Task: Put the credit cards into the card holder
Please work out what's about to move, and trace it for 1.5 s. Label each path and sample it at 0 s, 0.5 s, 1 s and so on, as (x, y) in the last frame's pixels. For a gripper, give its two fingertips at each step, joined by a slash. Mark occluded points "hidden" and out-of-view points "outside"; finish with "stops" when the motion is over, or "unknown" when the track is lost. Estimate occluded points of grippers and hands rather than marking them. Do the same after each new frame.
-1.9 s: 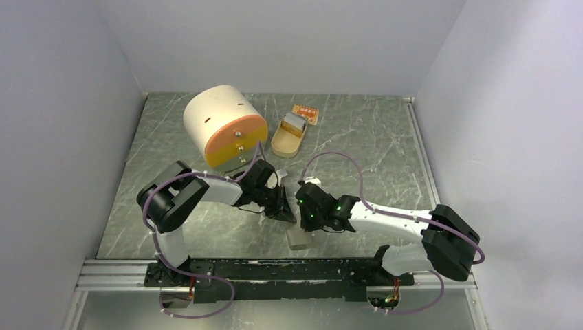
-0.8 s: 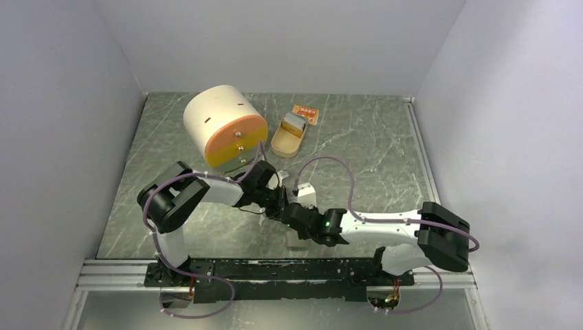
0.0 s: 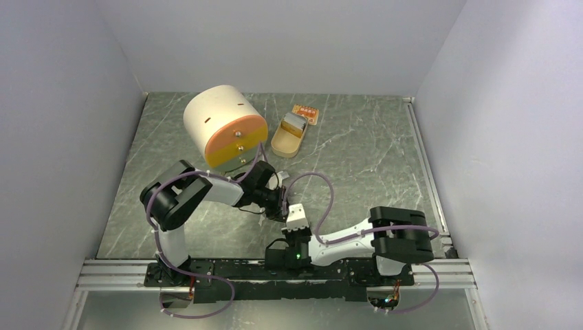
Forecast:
robot's left gripper: (296, 223)/(296, 223) (296, 224)/(296, 224) (289, 209)/(289, 209) (258, 157)/(278, 154)
robot's right gripper: (301, 229)/(302, 229) (302, 229)/(303, 229) (296, 232)/(304, 231) (305, 196)/(332, 196)

